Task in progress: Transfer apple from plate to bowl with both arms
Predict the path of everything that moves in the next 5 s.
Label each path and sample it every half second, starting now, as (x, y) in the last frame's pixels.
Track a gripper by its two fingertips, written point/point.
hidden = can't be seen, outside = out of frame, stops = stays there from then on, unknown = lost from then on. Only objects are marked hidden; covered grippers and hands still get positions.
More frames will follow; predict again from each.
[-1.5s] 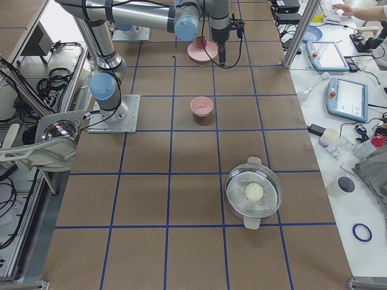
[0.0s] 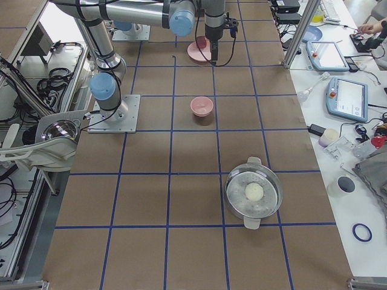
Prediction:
red apple: (201, 42) (201, 42) (201, 42) (201, 42) (201, 42) hidden hidden hidden (212, 39) (212, 42) (212, 43)
small pink bowl: (202, 106) (202, 106) (202, 106) (202, 106) (202, 106) (202, 106) (202, 106) (202, 106) (203, 106) (213, 102) (208, 89)
right gripper: (214, 65)/(214, 60) (212, 63)/(212, 59) (209, 62)/(209, 58) (207, 61)/(207, 57) (208, 69)/(209, 64) (208, 96)/(208, 91) (206, 113)/(206, 109) (205, 117)/(205, 113) (204, 120)/(204, 116) (212, 114)/(212, 110) (208, 101)/(208, 98)
left gripper: outside outside outside outside outside (201, 35)/(206, 37) (202, 40)/(208, 42) (206, 38)/(212, 40) (209, 36)/(217, 38) (208, 38)/(218, 40) (208, 39)/(218, 41)

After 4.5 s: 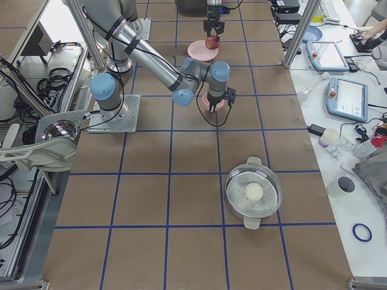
red apple: (212, 42) (212, 43) (213, 43) hidden hidden hidden hidden hidden (197, 67) stops
small pink bowl: (213, 101) (208, 88) (202, 74) (199, 69) stops
right gripper: (212, 113)/(212, 110) (207, 100)/(207, 97) (202, 86)/(202, 83) (205, 82)/(205, 79) (212, 83)/(212, 80) (218, 84)/(218, 80) (217, 80)/(217, 76) (212, 73)/(212, 69) (207, 67)/(207, 62) (206, 62)/(206, 58) (205, 58)/(205, 54)

